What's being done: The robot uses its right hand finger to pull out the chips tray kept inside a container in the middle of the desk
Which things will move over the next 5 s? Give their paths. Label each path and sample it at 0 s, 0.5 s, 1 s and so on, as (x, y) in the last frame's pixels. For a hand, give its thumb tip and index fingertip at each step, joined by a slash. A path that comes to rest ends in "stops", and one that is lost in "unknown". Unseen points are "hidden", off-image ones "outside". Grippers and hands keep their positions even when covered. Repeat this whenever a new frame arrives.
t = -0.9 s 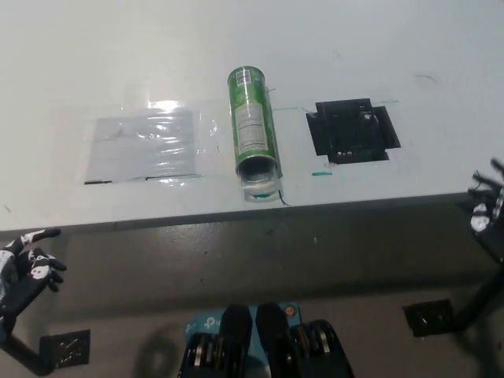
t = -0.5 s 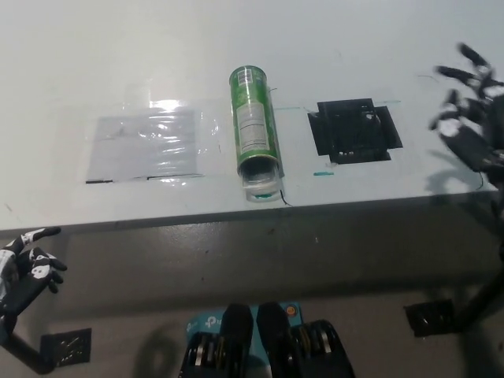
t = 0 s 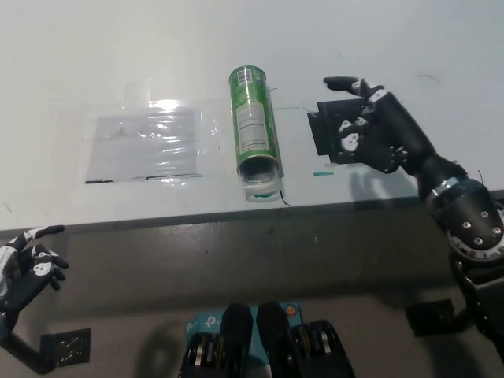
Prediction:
clear plastic chips tray: (256, 145) (256, 145) (256, 145) (256, 145) (257, 149) (258, 159) (259, 169) (262, 190) (267, 202) stops
left robot hand: (39, 246)/(65, 228) (39, 243)/(65, 225) (38, 239)/(63, 221) (37, 232)/(63, 214) (35, 231)/(62, 212) (34, 227)/(61, 209) (34, 224)/(61, 207) (34, 224)/(61, 207) (35, 225)/(62, 209) (35, 230)/(63, 215) (35, 236)/(62, 221)
right robot hand: (344, 123)/(324, 80) (308, 141)/(283, 117) (280, 170)/(253, 156) (267, 190)/(240, 178) (276, 197)/(248, 184) (280, 218)/(256, 200) (283, 235)/(262, 214) (290, 258)/(269, 236) (303, 270)/(280, 236) (300, 237)/(274, 197) (374, 213)/(357, 167)

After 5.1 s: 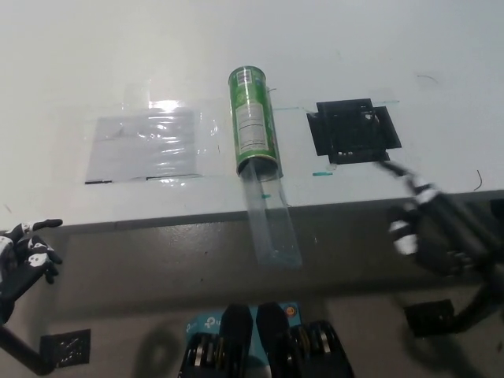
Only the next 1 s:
right robot hand: (393, 209)/(378, 161) (487, 250)/(495, 188) (480, 246)/(501, 229)

